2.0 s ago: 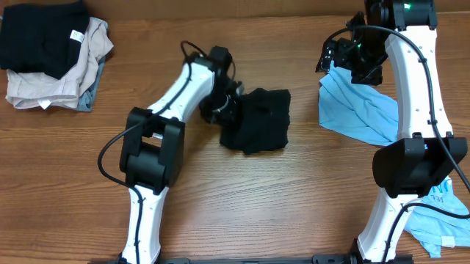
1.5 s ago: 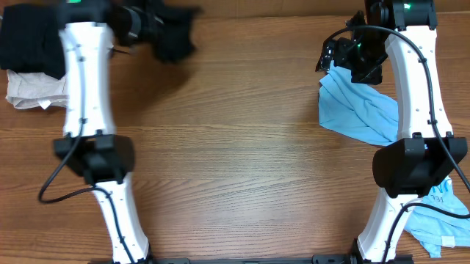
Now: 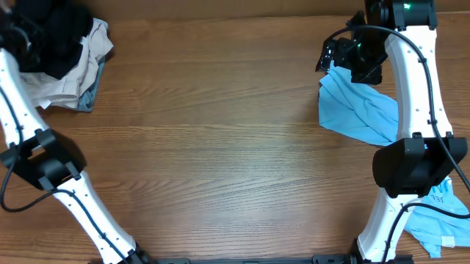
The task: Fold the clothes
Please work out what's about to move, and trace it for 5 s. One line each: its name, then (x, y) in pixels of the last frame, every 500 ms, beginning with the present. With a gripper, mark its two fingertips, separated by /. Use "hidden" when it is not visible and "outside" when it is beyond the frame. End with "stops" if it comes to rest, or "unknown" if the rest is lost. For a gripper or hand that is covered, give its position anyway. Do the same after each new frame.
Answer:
folded black garment: (50, 31) (44, 38) (41, 42) (41, 43) (42, 46) stops
robot's left gripper: (45, 33)/(46, 32) outside/(14, 57) outside/(18, 11) (21, 14)/(61, 14) (33, 58)/(68, 52) (11, 42)/(48, 29) (4, 42)/(40, 20) stops
robot's right gripper: (318, 71)/(352, 81) (317, 69)/(352, 78) (317, 69)/(352, 78) (317, 70)/(351, 79) (317, 71)/(352, 80) (329, 42)/(366, 51) (384, 34)/(439, 38) (443, 103)/outside (429, 53)/outside (351, 104)/(396, 97) (337, 144)/(376, 139)

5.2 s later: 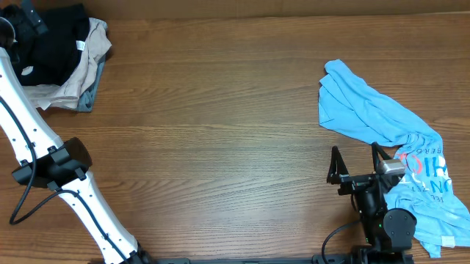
robot's left gripper: (4, 42)/(39, 20) (4, 42)/(39, 20) (4, 42)/(39, 20) (8, 41)/(44, 20) (33, 71)/(80, 50) (81, 171)/(125, 153) (112, 134)/(155, 135) (121, 152)/(160, 152) (119, 157)/(157, 154) stops

